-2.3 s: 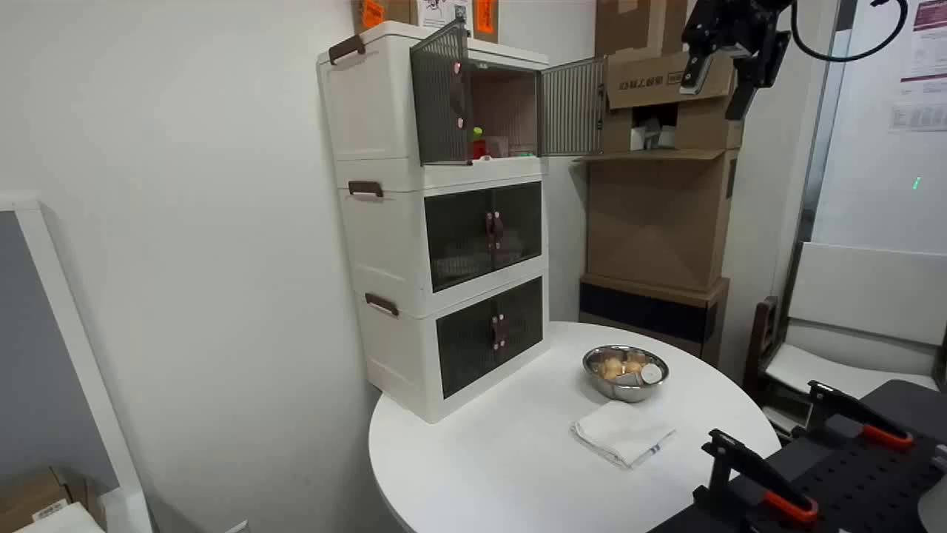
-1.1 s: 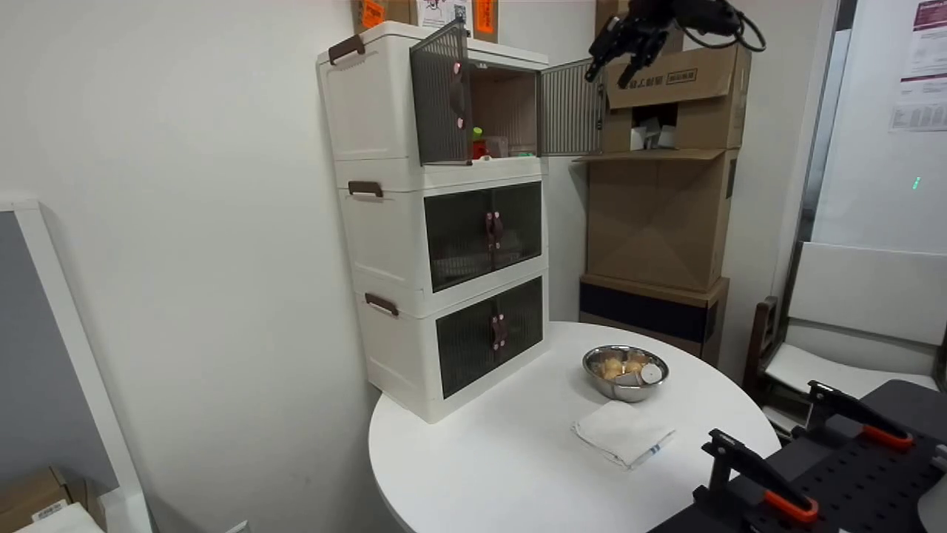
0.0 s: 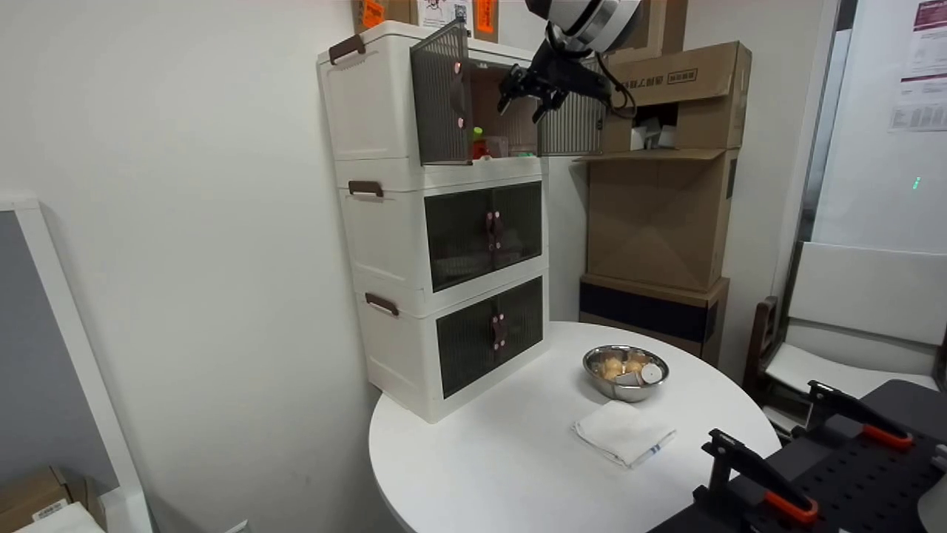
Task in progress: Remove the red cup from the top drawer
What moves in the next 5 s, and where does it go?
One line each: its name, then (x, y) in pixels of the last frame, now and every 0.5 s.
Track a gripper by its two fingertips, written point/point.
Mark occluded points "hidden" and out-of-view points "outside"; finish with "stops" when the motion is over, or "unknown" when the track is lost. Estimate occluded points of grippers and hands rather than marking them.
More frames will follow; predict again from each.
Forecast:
red cup holding a green item: (472, 151) (472, 151) (472, 151) (472, 151) (472, 151) (472, 151) (470, 150) (464, 130) (476, 124) (514, 136) (558, 142)
gripper: (533, 121)/(501, 114) (534, 121)/(503, 115) (536, 130)/(504, 126) (522, 141)/(491, 138) (507, 146)/(478, 143) (485, 147)/(472, 145) (482, 145)/(478, 145) (472, 118)/(468, 117) (482, 110)/(477, 108) (535, 118)/(530, 118) (575, 122)/(570, 121)

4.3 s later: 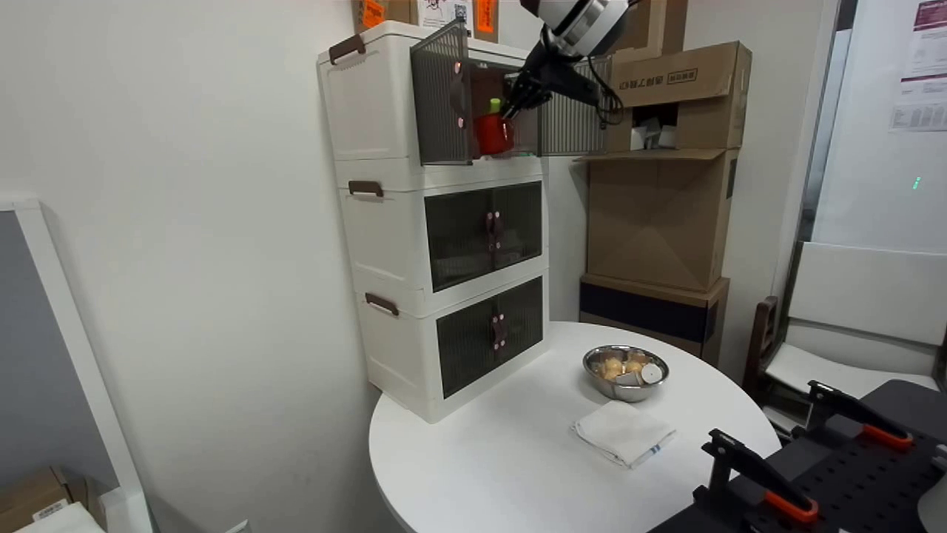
red cup holding a green item: (493, 133) (537, 139) (582, 145) (623, 179) (646, 208) (667, 238) (666, 259) hidden hidden hidden hidden
gripper: (507, 119)/(502, 117) (560, 118)/(555, 117) (593, 130)/(588, 130) (638, 173)/(632, 173) (660, 203)/(653, 203) (667, 227)/(662, 228) (661, 265)/(656, 266) (657, 302)/(652, 303) (650, 326)/(645, 326) (647, 343)/(642, 344) (648, 339)/(638, 341)

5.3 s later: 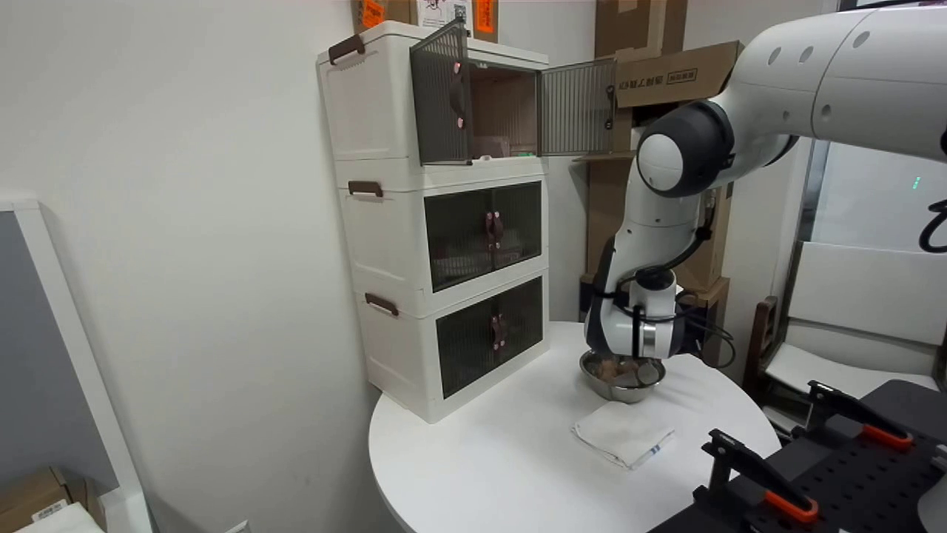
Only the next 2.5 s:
gripper: (654, 338)/(634, 341) (647, 328)/(615, 332) (608, 264)/(578, 265) (552, 216)/(523, 208) (545, 189)/(517, 173) (589, 121)/(566, 111)

